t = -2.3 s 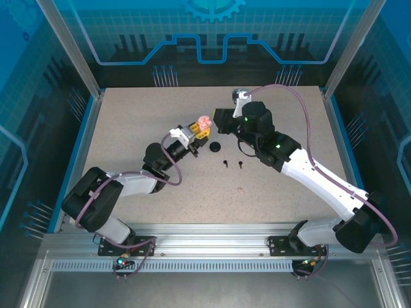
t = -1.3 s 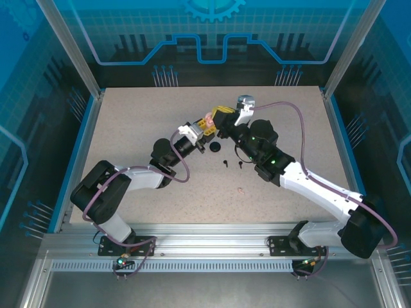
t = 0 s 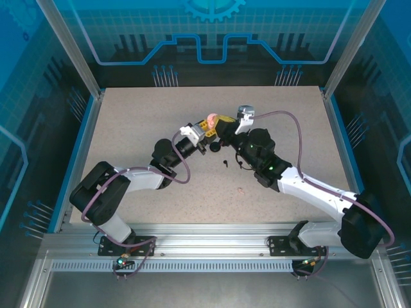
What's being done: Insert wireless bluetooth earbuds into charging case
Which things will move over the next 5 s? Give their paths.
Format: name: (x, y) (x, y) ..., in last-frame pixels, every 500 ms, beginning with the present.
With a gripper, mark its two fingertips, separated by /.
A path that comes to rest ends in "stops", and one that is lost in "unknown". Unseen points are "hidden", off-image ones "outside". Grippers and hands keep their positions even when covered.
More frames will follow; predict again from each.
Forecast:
pink charging case: (213, 121) (210, 122) (208, 122) (207, 123) (206, 124) (206, 124) (206, 124) (205, 126) (201, 130) (196, 138) (199, 148)
pink earbud: (215, 121) (213, 122) (212, 122) (211, 123) (210, 125) (210, 125) (210, 125) (208, 126) (204, 131) (200, 139) (202, 150)
robot's left gripper: (213, 121)/(217, 124) (213, 120)/(217, 124) (211, 119)/(215, 122) (207, 123)/(211, 127) (208, 125)/(211, 129) (208, 125)/(211, 129) (207, 124)/(211, 128) (207, 124)/(211, 128) (203, 129)/(207, 133) (196, 138)/(199, 141) (200, 149)/(204, 153)
robot's right gripper: (221, 117)/(222, 117) (219, 120)/(221, 119) (221, 112)/(238, 112) (230, 113)/(238, 114) (219, 117)/(224, 118) (215, 121)/(219, 121) (211, 127)/(214, 126) (220, 121)/(223, 121) (234, 145)/(244, 146) (241, 176)/(253, 177) (239, 188)/(249, 188)

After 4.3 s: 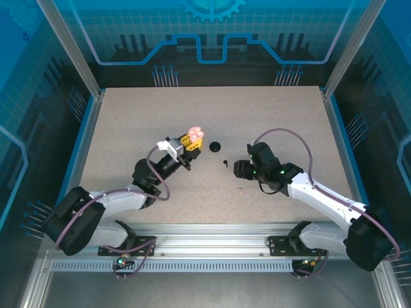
pink charging case: (195, 134) (198, 145) (199, 149) (199, 150) (199, 150) (199, 150) (200, 148) (205, 135) (210, 119) (210, 117) (210, 115)
pink earbud: (241, 191) hidden hidden hidden hidden hidden hidden hidden hidden hidden (213, 113)
pink earbud: (199, 135) (201, 146) (202, 150) (202, 150) (202, 151) (202, 151) (203, 149) (208, 136) (213, 120) (213, 118) (212, 117)
robot's left gripper: (197, 134)/(201, 138) (199, 145)/(202, 149) (200, 150)/(203, 154) (200, 150)/(203, 154) (200, 151)/(203, 155) (200, 151)/(203, 155) (201, 150)/(204, 153) (205, 136)/(209, 139) (211, 120)/(215, 123) (212, 115)/(216, 118) (212, 115)/(216, 118)
robot's right gripper: (239, 165)/(251, 166) (240, 184)/(250, 185) (237, 186)/(245, 186) (238, 188)/(245, 188) (238, 187)/(243, 187) (239, 187)/(242, 187) (234, 159)/(237, 159) (226, 113)/(228, 114) (221, 102)/(222, 103) (220, 105)/(221, 106) (219, 107)/(220, 108)

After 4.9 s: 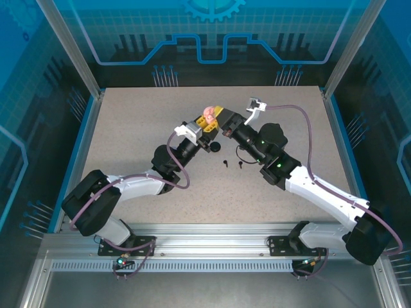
pink charging case: (209, 115) (210, 115) (209, 115) (210, 116) (211, 116) (210, 119) (208, 124) (208, 127) (209, 128) (208, 130) (209, 134)
pink earbud: (213, 112) (213, 114) (212, 114) (213, 115) (213, 116) hidden (212, 124) (211, 127) (212, 128) (212, 130) (212, 134)
pink earbud: (212, 117) (212, 117) (211, 117) (211, 118) (211, 118) hidden (208, 125) (207, 128) (207, 129) (207, 131) (208, 134)
robot's left gripper: (212, 115)/(216, 118) (212, 116)/(217, 119) (212, 115)/(216, 118) (212, 116)/(217, 119) (213, 116)/(217, 120) (212, 118)/(216, 121) (209, 126)/(213, 129) (210, 128)/(214, 132) (211, 129)/(214, 133) (210, 129)/(214, 132) (209, 137)/(213, 141)
robot's right gripper: (220, 107)/(220, 107) (221, 108)/(221, 109) (219, 107)/(220, 108) (220, 109)/(221, 109) (220, 111)/(222, 113) (214, 110)/(229, 115) (226, 122)/(233, 123) (214, 133)/(214, 133) (215, 131)/(215, 131) (221, 125)/(221, 125) (224, 115)/(224, 115)

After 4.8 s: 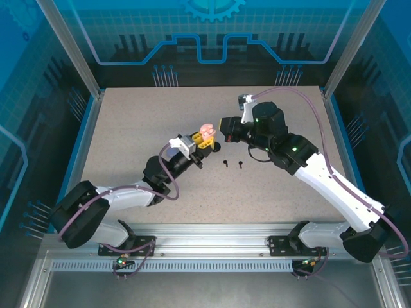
pink charging case: (207, 132) (211, 137) (214, 142) (212, 141) (205, 139) (198, 139) hidden hidden (193, 148) stops
pink earbud: (211, 132) (214, 138) (217, 144) hidden hidden hidden hidden hidden hidden hidden hidden
pink earbud: (206, 132) (210, 137) (213, 142) hidden hidden hidden hidden hidden hidden hidden hidden
robot's left gripper: (209, 132)/(213, 136) (213, 143)/(216, 147) (215, 142)/(218, 146) (214, 138)/(218, 142) (203, 134)/(206, 137) (197, 142)/(201, 142) (195, 151)/(199, 151) (190, 152)/(195, 151) (183, 145)/(191, 143) (165, 122)/(185, 120) (147, 117)/(168, 112)
robot's right gripper: (223, 120)/(223, 120) (211, 110)/(211, 110) (209, 124)/(209, 124) (224, 128)/(224, 128) (235, 139)/(245, 141) (236, 160)/(250, 164) (235, 162)/(250, 166) (238, 163)/(253, 167) (239, 159)/(255, 164) (235, 152)/(255, 154) (227, 143)/(248, 141)

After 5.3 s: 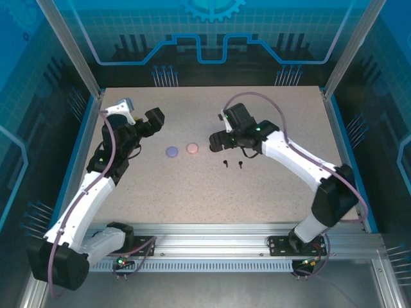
robot's left gripper: (136, 118)/(157, 111) (131, 118)/(152, 110) (134, 124)/(155, 116) (141, 126)/(161, 119) (141, 131)/(161, 122) (158, 141)/(176, 135) (177, 143)/(192, 140) (193, 141)/(203, 142) (201, 140)/(208, 142) (205, 139)/(210, 141) (206, 138)/(210, 139)
robot's right gripper: (217, 140)/(236, 135) (205, 143)/(222, 136) (209, 143)/(225, 136) (209, 146)/(222, 141) (211, 146)/(220, 143) (212, 141)/(222, 140) (217, 132)/(225, 138) (217, 131)/(223, 139) (216, 131)/(222, 139) (211, 132)/(217, 139) (209, 131)/(216, 139)

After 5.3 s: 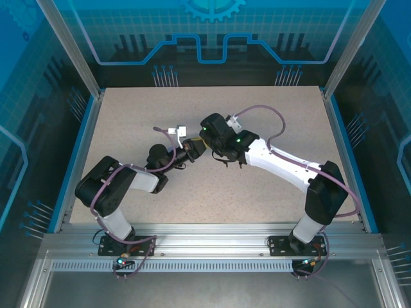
black charging case: hidden hidden hidden (203, 135) (203, 135) (202, 134) (203, 133) (204, 131) (203, 130) (203, 129) (215, 118)
robot's left gripper: (208, 138)/(209, 139) (207, 136)/(208, 136) (199, 132)/(201, 133) (201, 133)/(203, 135) (202, 135)/(203, 136) (201, 134)/(202, 135) (201, 132)/(202, 133) (202, 129)/(203, 131) (203, 129)/(203, 131) (202, 128)/(204, 131) (200, 120)/(205, 126)
robot's right gripper: (208, 130)/(215, 139) (205, 121)/(219, 135) (230, 124)/(247, 130) (213, 132)/(227, 128) (209, 134)/(222, 130) (214, 129)/(225, 128) (216, 131)/(224, 130) (214, 130)/(218, 129) (210, 128)/(213, 128) (210, 127)/(210, 127) (223, 117)/(223, 117)

